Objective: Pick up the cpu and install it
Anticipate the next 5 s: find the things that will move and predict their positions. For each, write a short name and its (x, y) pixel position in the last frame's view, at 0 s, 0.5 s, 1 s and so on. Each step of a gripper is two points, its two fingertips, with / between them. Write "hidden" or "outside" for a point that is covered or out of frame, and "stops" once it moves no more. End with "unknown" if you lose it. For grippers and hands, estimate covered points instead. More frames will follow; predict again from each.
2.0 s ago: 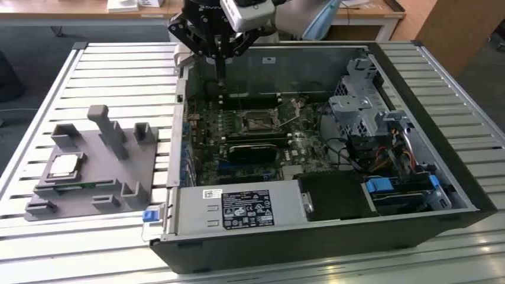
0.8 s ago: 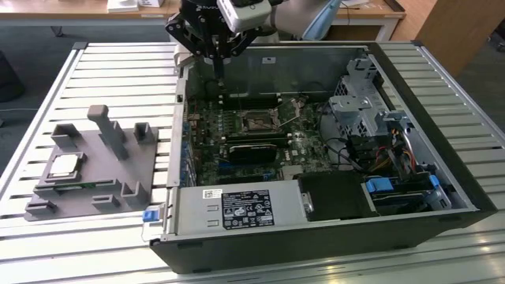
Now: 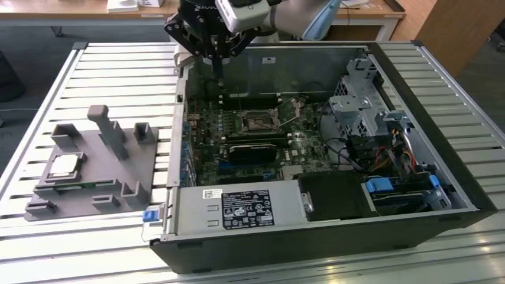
gripper: (220, 85)/(219, 85) (219, 85)/(218, 85) (217, 85)/(216, 85) (215, 85)/(214, 85) (213, 86)/(213, 86) (211, 86)/(211, 86) (209, 86)/(209, 86) (207, 86)/(206, 86) (205, 86)/(204, 86) (202, 86)/(202, 86) (200, 86)/(199, 86)

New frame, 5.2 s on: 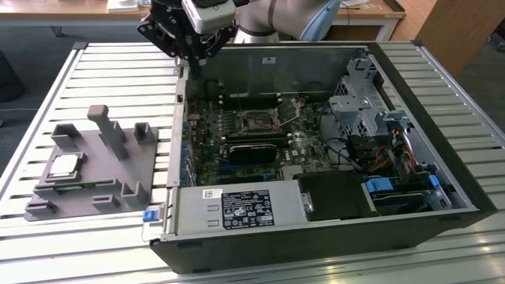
gripper: (199, 87)/(198, 87) (196, 87)/(196, 87) (194, 87)/(194, 87) (192, 87)/(191, 87) (189, 87)/(189, 87) (186, 88)/(186, 88) (184, 88)/(183, 88) (180, 88)/(180, 88) (177, 89)/(177, 89) (174, 89)/(174, 89) (171, 89)/(171, 89)

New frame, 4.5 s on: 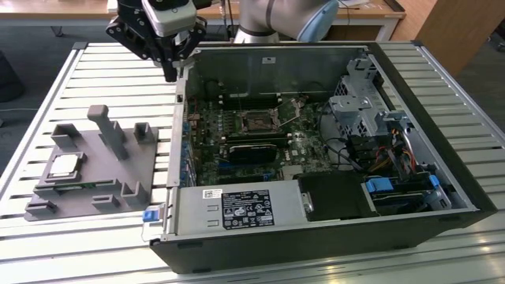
gripper: (174, 89)/(174, 89) (171, 89)/(171, 89) (164, 90)/(164, 90) (157, 90)/(157, 90) (151, 91)/(151, 91) (146, 91)/(146, 91) (142, 92)/(141, 92) (138, 92)/(137, 92) (134, 93)/(134, 93) (132, 93)/(131, 93) (128, 93)/(128, 93)

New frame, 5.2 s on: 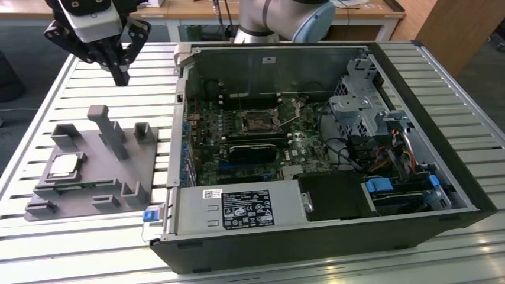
gripper: (127, 94)/(126, 94) (123, 94)/(123, 94) (120, 94)/(120, 94) (116, 95)/(116, 95) (113, 95)/(113, 95) (110, 96)/(109, 96) (107, 96)/(106, 96) (104, 96)/(103, 96) (100, 97)/(100, 97) (95, 97)/(95, 97) (89, 98)/(88, 98)

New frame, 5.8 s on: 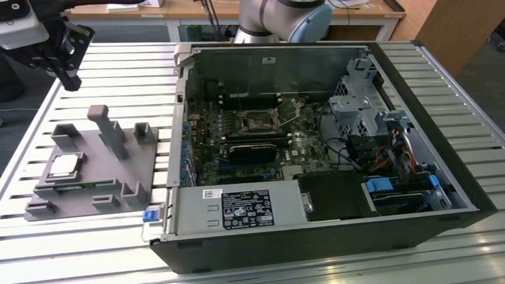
gripper: (78, 99)/(78, 99) (72, 100)/(72, 100) (66, 101)/(66, 101) (60, 101)/(59, 101) (54, 102)/(54, 102) (49, 103)/(48, 103) (42, 104)/(42, 104) (36, 104)/(35, 104) (30, 105)/(30, 105) stops

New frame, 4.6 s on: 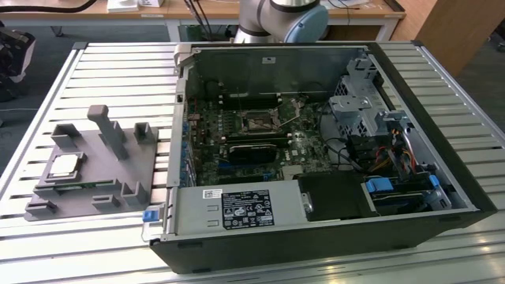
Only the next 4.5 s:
gripper: (28, 105)/(27, 105) (27, 106)/(26, 106) (27, 107)/(27, 107) (27, 107)/(27, 107) (27, 108)/(26, 108) (27, 109)/(27, 109) (30, 111)/(29, 111) (33, 115)/(33, 115) (37, 119)/(36, 119) (40, 123)/(39, 123)

